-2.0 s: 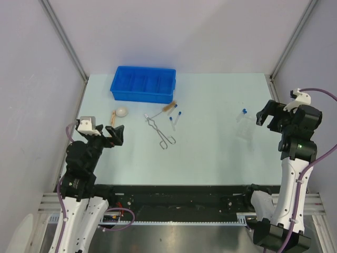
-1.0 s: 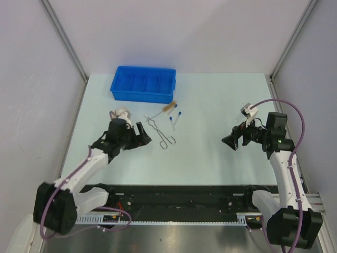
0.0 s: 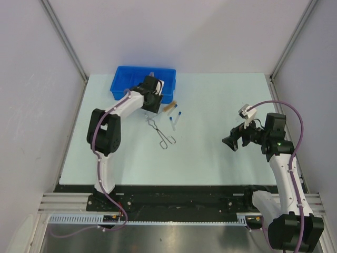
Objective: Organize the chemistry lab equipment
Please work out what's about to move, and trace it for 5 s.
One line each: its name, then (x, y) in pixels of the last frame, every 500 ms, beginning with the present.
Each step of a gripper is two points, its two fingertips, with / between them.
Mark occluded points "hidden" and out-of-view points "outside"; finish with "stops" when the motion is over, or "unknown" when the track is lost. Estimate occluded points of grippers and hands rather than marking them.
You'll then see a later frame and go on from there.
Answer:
test tube brush: (165, 109) (165, 109) (165, 109) (164, 109) (163, 105) (162, 100) (160, 95) (138, 86) (130, 82) (125, 80) (124, 81)
robot's left gripper: (149, 110)/(157, 112) (154, 114)/(157, 117) (157, 116)/(157, 116) (158, 118)/(158, 118) (158, 112)/(158, 112) (157, 110)/(157, 110) (154, 105)/(154, 105) (135, 95)/(135, 95) (128, 91)/(128, 91) (124, 85)/(124, 85) (122, 85)/(123, 85)

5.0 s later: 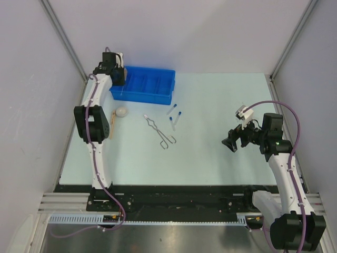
wooden test tube clamp: (112, 124) (112, 124) (112, 124) (112, 124) (112, 124) (112, 124) (112, 124) (112, 124) (112, 124) (111, 121) (117, 110)
robot's left gripper: (122, 85)/(123, 84) (111, 85)/(125, 83) (101, 107)/(117, 103) (101, 120)/(119, 116) (104, 125)/(121, 121) (106, 129)/(123, 125) (110, 134)/(121, 132) (109, 134)/(119, 132) (111, 132)/(115, 131) (112, 132)/(112, 132) (115, 120)/(115, 120)

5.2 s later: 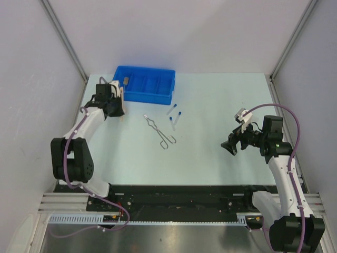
wooden test tube clamp: (122, 103) (131, 83) (136, 80) (137, 86) stops
robot's left gripper: (122, 113)/(123, 113) (132, 91)/(132, 91) (136, 87)/(137, 87) (136, 90)/(138, 90) (133, 90)/(139, 90) (114, 89)/(132, 88) (113, 121)/(131, 120) (115, 131)/(130, 126) (121, 131)/(129, 120) (117, 119)/(121, 113) (118, 118)/(118, 117)
robot's right gripper: (221, 144)/(232, 131) (220, 145)/(231, 132) (220, 145)/(230, 132) (220, 146)/(230, 132) (220, 146)/(230, 133) (221, 145)/(231, 132) (220, 147)/(229, 133) (208, 143)/(215, 130) (202, 140)/(208, 128) (204, 138)/(211, 127) (205, 137)/(212, 126)

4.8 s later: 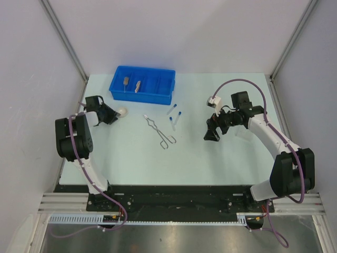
small white dish: (122, 112) (121, 113) (126, 119) (138, 103) (149, 85) (152, 80) (151, 85) (150, 89) stops
robot's left gripper: (117, 118)/(119, 114) (118, 117)/(118, 117) (123, 122)/(123, 122) (134, 103)/(134, 103) (144, 86)/(144, 86) (148, 81)/(148, 81) (146, 88)/(146, 88) (146, 89)/(147, 88) (142, 89)/(149, 85) (126, 83)/(141, 77) (125, 121)/(136, 115)
robot's right gripper: (204, 138)/(211, 127) (207, 135)/(214, 123) (213, 137)/(222, 125) (217, 141)/(225, 129) (218, 141)/(226, 129) (218, 141)/(226, 129) (218, 141)/(226, 129) (218, 142)/(226, 129) (220, 141)/(228, 129) (222, 142)/(230, 129) (206, 150)/(210, 134)

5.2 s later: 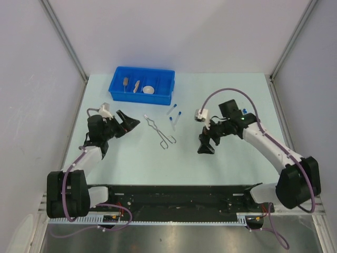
metal crucible tongs: (160, 132) (160, 132) (160, 132) (160, 132) (160, 132) (159, 132) (155, 135) (154, 137) (152, 139) (150, 139) (148, 134)
robot's left gripper: (129, 127)/(139, 121) (127, 135)/(137, 128) (122, 144)/(133, 135) (120, 147)/(132, 138) (121, 148)/(132, 139) (126, 148)/(136, 139) (138, 150)/(146, 143) (145, 149)/(153, 141) (152, 141)/(157, 136) (156, 142)/(157, 141) (154, 140)/(154, 140)
robot's right gripper: (198, 152)/(201, 137) (170, 144)/(173, 138) (154, 126)/(157, 122) (153, 125)/(157, 121) (152, 123)/(156, 120) (155, 121)/(155, 121) (152, 122)/(152, 122) (150, 123)/(150, 123) (149, 123)/(149, 123) (148, 124)/(148, 124) (145, 121)/(149, 115)

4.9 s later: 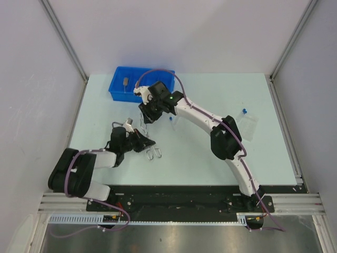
metal crucible tongs: (148, 139) (148, 110) (154, 89) (157, 85) (159, 86) (161, 87) (164, 89) stops
robot's left gripper: (154, 142)/(154, 142) (152, 119)/(153, 119) (156, 96)/(156, 96) (160, 91)/(160, 91) (162, 92)/(162, 91) (163, 92)/(164, 91) (161, 91)/(165, 89) (146, 76)/(158, 71) (120, 89)/(135, 84) (129, 129)/(140, 122) (155, 130)/(171, 125)
robot's right gripper: (146, 122)/(149, 119) (169, 111)/(174, 102) (207, 118)/(212, 112) (211, 121)/(214, 115) (211, 121)/(214, 115) (211, 121)/(214, 115) (211, 121)/(214, 115) (217, 122)/(220, 115) (229, 119)/(235, 113) (235, 117)/(245, 113) (230, 119)/(240, 115)

